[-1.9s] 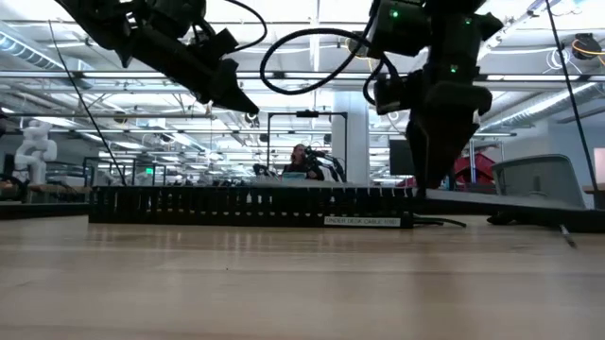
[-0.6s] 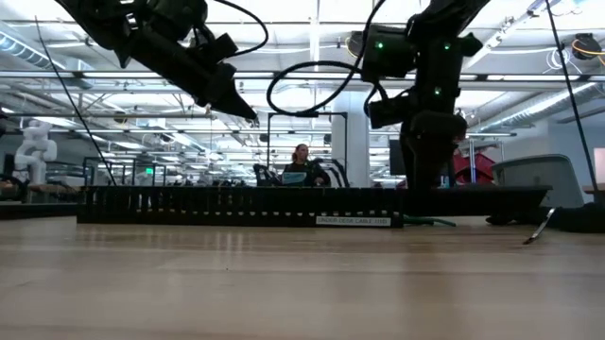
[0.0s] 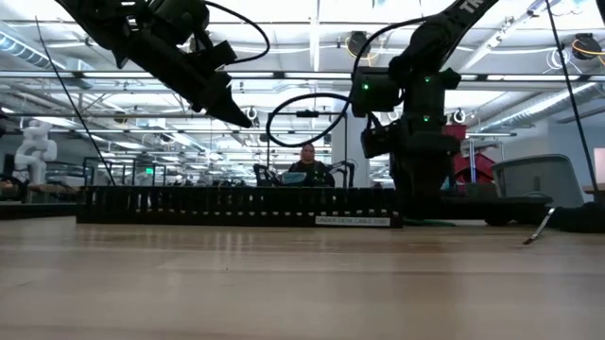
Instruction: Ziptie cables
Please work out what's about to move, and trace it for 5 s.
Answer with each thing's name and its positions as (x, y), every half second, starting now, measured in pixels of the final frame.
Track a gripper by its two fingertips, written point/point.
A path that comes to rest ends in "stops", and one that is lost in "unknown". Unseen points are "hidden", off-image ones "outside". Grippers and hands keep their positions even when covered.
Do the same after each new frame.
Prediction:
long black tray cover: (406, 208) (403, 205) (401, 197) (385, 176) (390, 200) (391, 214) stops
robot's left gripper: (251, 125)/(251, 125) (251, 125)/(251, 125) (249, 127)/(249, 127) (250, 123)/(250, 123) (247, 127)/(247, 127) (246, 130)/(246, 130) (245, 131)/(245, 131) (241, 136)/(241, 136) stops
robot's right gripper: (418, 225)/(410, 226) (411, 225)/(408, 226) (408, 223)/(408, 223) (403, 183)/(403, 183) (412, 223)/(408, 217) (413, 211)/(405, 206) (355, 204)/(357, 201) (352, 226)/(350, 219) (332, 196)/(330, 191) (329, 225)/(328, 223) (337, 235)/(335, 231)

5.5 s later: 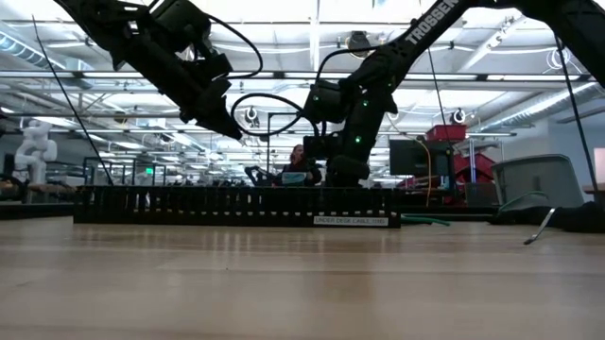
robot's left gripper: (241, 136)/(241, 136) (241, 136)/(241, 136) (241, 137)/(241, 137) (231, 148)/(231, 148) (232, 147)/(232, 147) (232, 147)/(232, 147) (232, 148)/(232, 148) (234, 146)/(234, 146) (234, 146)/(234, 146) (225, 154)/(225, 154) (225, 154)/(225, 154)
robot's right gripper: (335, 229)/(334, 226) (338, 204)/(338, 203) (343, 188)/(344, 186) (368, 188)/(374, 184) (384, 201)/(384, 201) (389, 215)/(389, 215) (370, 219)/(370, 219) (366, 224)/(366, 224) (328, 167)/(329, 167) (310, 189)/(313, 185) (289, 195)/(292, 190)

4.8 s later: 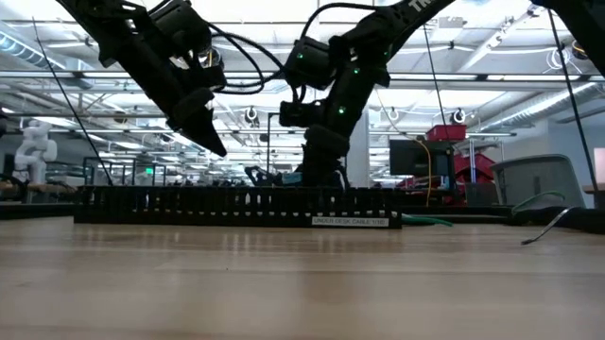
long black tray cover: (383, 217) (383, 217) (383, 217) (383, 217) (382, 216) (381, 213) (378, 185) (403, 163) (410, 160) (400, 168) (406, 180)
robot's left gripper: (225, 154)/(225, 154) (225, 154)/(225, 154) (225, 154)/(225, 154) (225, 154)/(225, 154) (224, 154)/(224, 154) (224, 154)/(224, 154) (227, 148)/(227, 148) (232, 144)/(232, 144) (238, 130)/(238, 130) (219, 134)/(219, 134) (226, 127)/(226, 127)
robot's right gripper: (301, 198)/(303, 193) (282, 212)/(286, 207) (291, 228)/(292, 222) (296, 229)/(296, 225) (297, 230)/(296, 225) (284, 210)/(286, 207) (296, 184)/(298, 184) (293, 163)/(298, 169) (286, 160)/(293, 164) (286, 168)/(291, 169) (284, 174)/(289, 175)

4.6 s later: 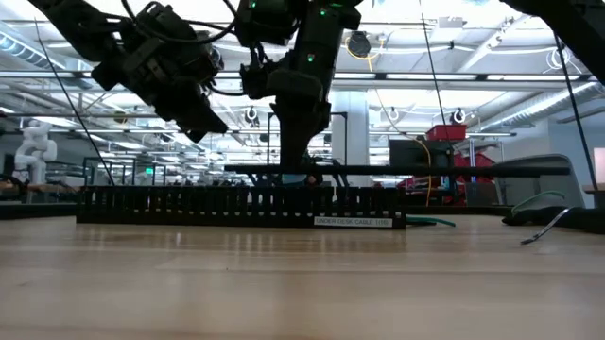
long black tray cover: (397, 170) (409, 182) (419, 188) (418, 167) (423, 169) (436, 169) (441, 178) (445, 186) (447, 186) stops
robot's right gripper: (286, 169)/(291, 170) (289, 181)/(294, 181) (293, 186)/(299, 186) (294, 163)/(300, 169) (294, 167)/(299, 169) (335, 183)/(335, 182) (340, 178)/(339, 177) (345, 188)/(343, 186) (341, 178)/(341, 178) (342, 186)/(342, 186) (344, 177)/(345, 178)

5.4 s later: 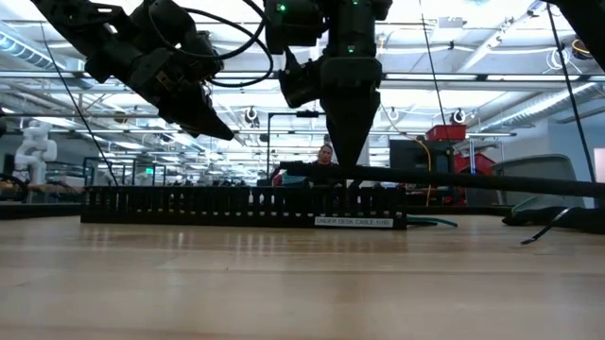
long black tray cover: (450, 179) (450, 182) (454, 186) (456, 188) stops
robot's left gripper: (231, 135)/(231, 135) (232, 137)/(232, 137) (232, 137)/(232, 137) (266, 132)/(266, 132) (300, 155)/(300, 155) (316, 173)/(316, 173) (318, 189)/(318, 189) (319, 190)/(319, 190) (319, 191)/(319, 191) (322, 169)/(322, 169) (311, 145)/(311, 145)
robot's right gripper: (348, 171)/(348, 174) (345, 174)/(346, 175) (358, 189)/(358, 188) (358, 189)/(357, 188) (358, 189)/(357, 189) (357, 189)/(356, 189) (359, 192)/(358, 191) (358, 191)/(357, 190) (352, 170)/(349, 172) (339, 144)/(338, 150) (347, 116)/(348, 119)

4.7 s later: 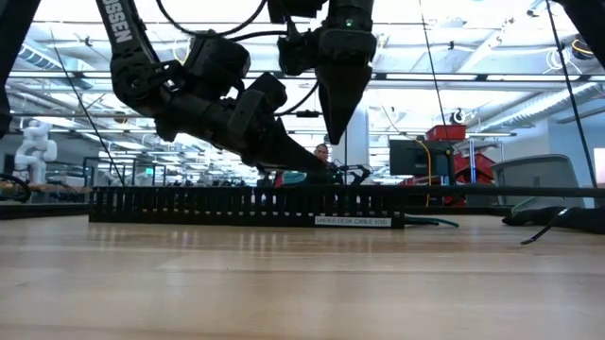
robot's left gripper: (323, 166)/(323, 166) (282, 132)/(282, 132) (166, 159)/(166, 159) (207, 133)/(207, 133) (88, 168)/(88, 168) (105, 210)/(105, 210) (106, 218)/(106, 218) (84, 215)/(84, 215) (80, 214)/(80, 214) (80, 214)/(80, 214) (71, 218)/(71, 218)
robot's right gripper: (336, 138)/(335, 144) (390, 115)/(390, 115) (467, 136)/(467, 136) (461, 143)/(461, 143) (442, 139)/(442, 139) (447, 115)/(447, 115) (575, 108)/(575, 108) outside outside outside outside

